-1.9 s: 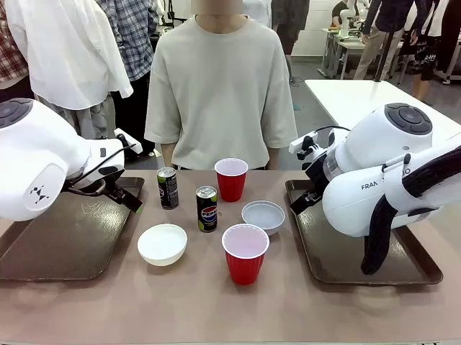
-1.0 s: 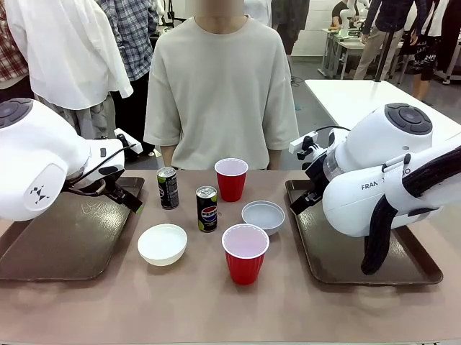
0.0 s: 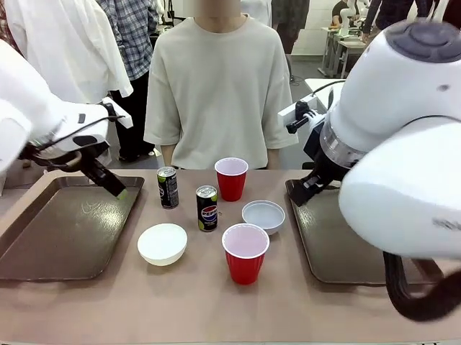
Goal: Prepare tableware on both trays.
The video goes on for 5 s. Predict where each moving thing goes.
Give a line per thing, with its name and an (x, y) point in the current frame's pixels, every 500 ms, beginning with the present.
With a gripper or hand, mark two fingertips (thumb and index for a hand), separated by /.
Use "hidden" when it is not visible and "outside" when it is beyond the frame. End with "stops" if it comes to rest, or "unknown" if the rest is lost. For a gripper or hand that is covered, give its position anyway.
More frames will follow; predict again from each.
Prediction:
red plastic cup: (231, 179) (231, 179) (231, 179) (231, 179) (231, 179) (231, 179) (231, 179) (231, 179) (230, 177) (228, 171) (211, 87)
hand on the right: outside outside outside outside outside outside outside outside (249, 153)/(249, 165) (235, 162)/(235, 175) (229, 89)/(199, 99)
robot's left gripper: (121, 196)/(97, 176) (114, 192)/(92, 172) (103, 161)/(102, 162) (64, 166)/(67, 182) (65, 173)/(61, 192) (65, 173)/(61, 191) (65, 173)/(61, 191) (65, 173)/(61, 192) (71, 176)/(64, 192) (127, 196)/(102, 197) (147, 246)/(120, 235)
robot's right gripper: (333, 179)/(300, 202) (335, 183)/(299, 204) (346, 140)/(326, 131) (403, 147)/(404, 115) (398, 211)/(388, 180) stops

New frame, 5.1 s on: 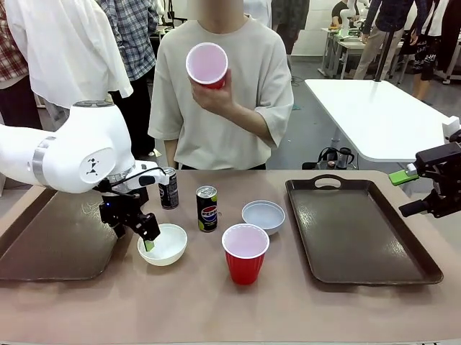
red plastic cup: (207, 66) (219, 72) (304, 147) (343, 183) (350, 192) stops
black Pepsi can: (168, 188) (168, 188) (168, 188) (168, 188) (168, 188) (168, 188) (168, 188) (168, 188) (163, 185) (137, 177) (100, 189)
white bowl: (162, 244) (162, 244) (161, 244) (163, 236) (165, 213) (160, 178) (130, 178) (82, 175) (70, 185) (63, 193) (36, 206)
hand on the left: outside outside outside outside outside outside outside (181, 148)/(181, 160) (177, 177)/(152, 192) (150, 174)/(128, 189) (116, 186)/(86, 198)
hand on the right: (228, 70)/(190, 79) (236, 83)/(202, 84) (295, 150)/(311, 155) (326, 164)/(349, 167) (334, 149)/(341, 146) outside outside outside outside outside outside
robot's left gripper: (149, 249)/(122, 238) (149, 244)/(145, 242) (148, 243)/(147, 243) (148, 240)/(147, 240) (150, 220)/(148, 220) (147, 187)/(146, 187) (107, 174)/(105, 174) (61, 177)/(59, 177) (53, 188)/(51, 188) (41, 198)/(39, 198) outside

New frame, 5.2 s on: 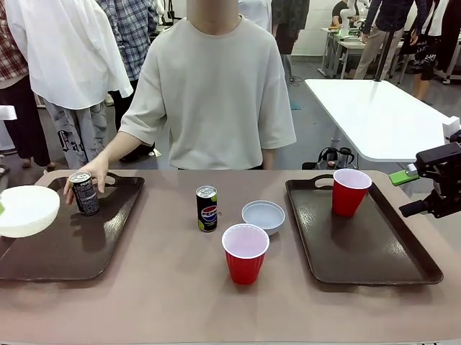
black Pepsi can: (207, 208) (207, 208) (207, 208) (207, 208) (207, 208) (207, 208) (207, 208) (207, 208) (207, 208) (206, 161) (206, 68)
white bowl: (26, 211) (61, 213) (79, 220) (88, 229) (90, 235) stops
hand on the right: outside outside outside outside outside outside (245, 169)/(249, 184) (220, 185)/(221, 203) (211, 189)/(205, 208) (214, 148)/(199, 163) (219, 66)/(191, 73)
robot's left gripper: outside (44, 213)/(42, 213) (65, 225)/(63, 225) (71, 235)/(69, 235) (81, 232)/(61, 233) (80, 217)/(45, 220) (88, 170)/(69, 194) (48, 114)/(54, 159) (59, 119)/(63, 162) stops
robot's right gripper: (401, 212)/(390, 181) (401, 212)/(390, 181) (401, 212)/(390, 181) (401, 212)/(390, 181) (401, 212)/(390, 181) (401, 212)/(390, 181) (401, 212)/(390, 181) (401, 212)/(390, 181) (401, 212)/(391, 181) (381, 201)/(354, 181) (349, 216)/(314, 206)

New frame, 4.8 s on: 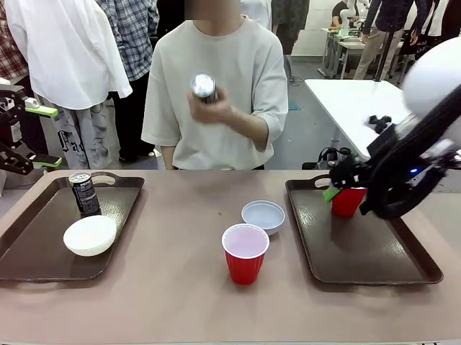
black Pepsi can: (205, 89) (209, 54) (235, 98) (317, 196) (316, 200) (316, 200) (316, 200) (316, 200) hidden hidden hidden
hand on the left: outside outside outside outside outside outside outside outside outside (188, 157)/(190, 167) (211, 186)/(201, 204)
hand on the right: (218, 88)/(189, 95) (221, 50)/(196, 57) (243, 95)/(229, 101) (305, 188)/(332, 192) (306, 176)/(325, 177) (308, 149)/(316, 147) outside outside outside outside outside
robot's right gripper: (359, 212)/(325, 199) (347, 216)/(312, 206) (373, 201)/(336, 194) (429, 200)/(385, 192) (428, 204)/(385, 196) (363, 214)/(323, 210) (351, 214)/(312, 210) (341, 219)/(303, 214) (329, 238)/(293, 232) (315, 235)/(280, 229) (321, 235)/(285, 229)

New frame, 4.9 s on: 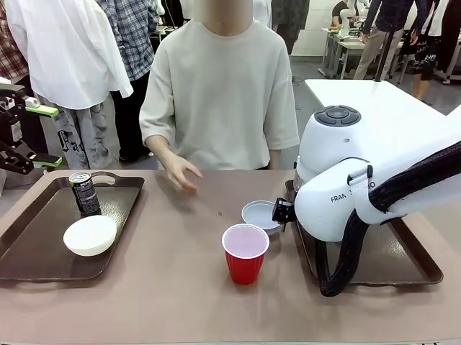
red plastic cup: (245, 253) (245, 253) (232, 212) (192, 66) (194, 67) (143, 139) (122, 171) (120, 176) (118, 182) stops
grey-blue bowl: (263, 218) (263, 218) (263, 218) (263, 218) (263, 218) (263, 218) (262, 217) (260, 217) (258, 216) (259, 211) (261, 204)
hand on the left: (202, 176)/(197, 189) (247, 225)/(218, 265) (235, 194)/(215, 226) (175, 78)/(212, 78) (176, 78)/(214, 78) (152, 137)/(139, 148) outside outside outside outside outside
robot's right gripper: (318, 235)/(283, 229) (357, 207)/(314, 204) (375, 208)/(330, 203) (358, 209)/(315, 204) (305, 218)/(270, 210) (305, 221)/(270, 214) (297, 227)/(263, 219) (280, 228)/(266, 223) (271, 227)/(267, 226) (270, 227)/(269, 227) (276, 230)/(274, 230)

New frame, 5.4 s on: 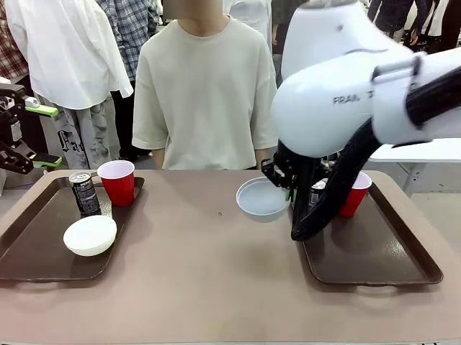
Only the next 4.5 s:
grey-blue bowl: (263, 199) (274, 193) (341, 181) (352, 201) (361, 218) (360, 227) (356, 233) stops
robot's right gripper: (289, 198)/(287, 198) (298, 193)/(297, 193) (363, 179)/(362, 179) (383, 208)/(382, 208) (381, 216)/(379, 215) (381, 226)/(379, 226) (382, 230)/(364, 229) (381, 224)/(364, 224) (382, 218)/(358, 211) (365, 176)/(344, 145)

